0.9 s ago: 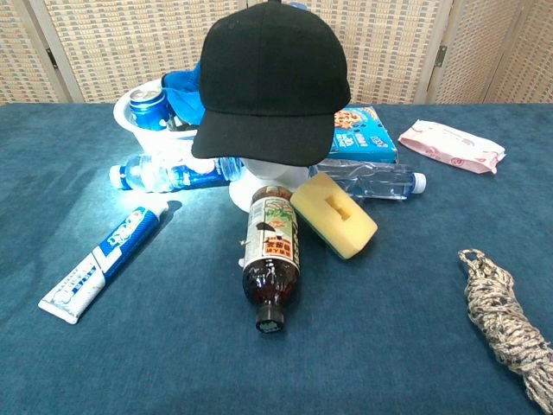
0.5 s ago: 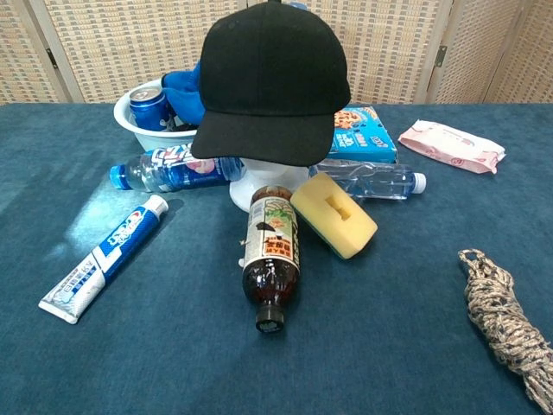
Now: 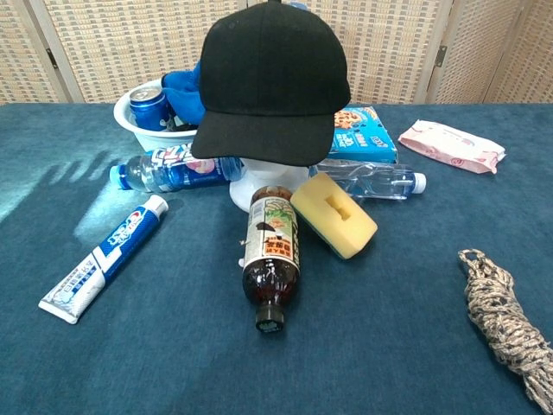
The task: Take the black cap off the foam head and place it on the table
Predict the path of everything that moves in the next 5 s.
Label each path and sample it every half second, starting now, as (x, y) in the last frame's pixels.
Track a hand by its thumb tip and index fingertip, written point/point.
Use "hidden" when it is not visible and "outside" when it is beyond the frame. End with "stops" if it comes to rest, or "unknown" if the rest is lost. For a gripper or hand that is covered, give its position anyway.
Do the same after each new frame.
black baseball cap: (271, 86) (271, 86) (271, 86) (271, 86) (271, 83) (271, 71) (269, 58) (266, 44) (264, 23) (263, 9) (285, 3)
five-fingered robot hand: outside (472, 176)/(436, 111) (377, 178)/(342, 119) (335, 182)/(303, 127) (298, 172)/(269, 124) (284, 130)/(261, 101) (271, 74)/(253, 56) (271, 17)/(255, 4) outside outside outside

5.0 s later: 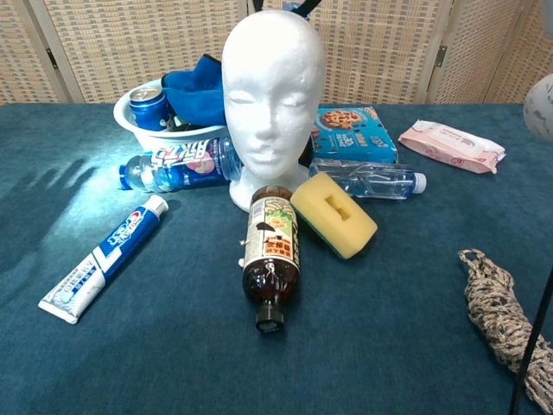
black baseball cap: (285, 3) (382, 10) (432, 47) (467, 91) (477, 132) (496, 154) (510, 180) (506, 187) (494, 185) (510, 188) (520, 208)
five-fingered robot hand: outside outside outside (531, 16)/(543, 2) (545, 45)/(536, 58) outside outside (541, 157)/(551, 177) (515, 155)/(551, 179) outside outside

